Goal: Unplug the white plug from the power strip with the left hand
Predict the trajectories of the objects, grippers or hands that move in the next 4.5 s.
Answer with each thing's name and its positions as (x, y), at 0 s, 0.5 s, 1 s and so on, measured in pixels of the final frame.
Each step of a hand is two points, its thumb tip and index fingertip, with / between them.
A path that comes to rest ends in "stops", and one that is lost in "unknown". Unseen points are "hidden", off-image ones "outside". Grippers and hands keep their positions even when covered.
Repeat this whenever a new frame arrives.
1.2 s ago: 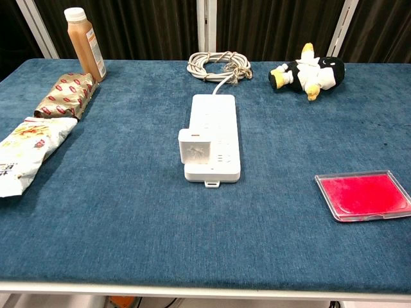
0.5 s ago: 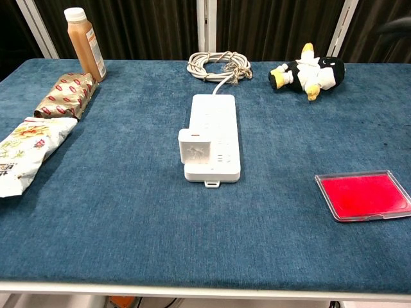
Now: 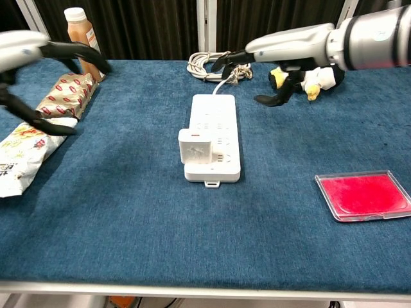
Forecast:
white plug: (195, 146) (195, 146) (195, 146) (195, 146) (196, 144) (194, 142) (190, 139) (174, 125) (140, 114) (120, 123)
left robot hand: (76, 132)/(110, 71) (155, 152)/(184, 104) (184, 158)/(212, 114) (193, 163)/(215, 131) (200, 158)/(215, 136) (199, 155)/(211, 134) (195, 152)/(207, 131) (179, 138)/(191, 117) (140, 119)/(155, 84) (112, 116)/(134, 64)
right robot hand: (255, 98)/(212, 71) (241, 114)/(207, 96) (245, 123)/(216, 108) (246, 124)/(216, 109) (246, 126)/(216, 111) (245, 128)/(215, 114) (246, 131)/(215, 117) (251, 123)/(219, 109) (284, 89)/(251, 66) (326, 59)/(292, 28)

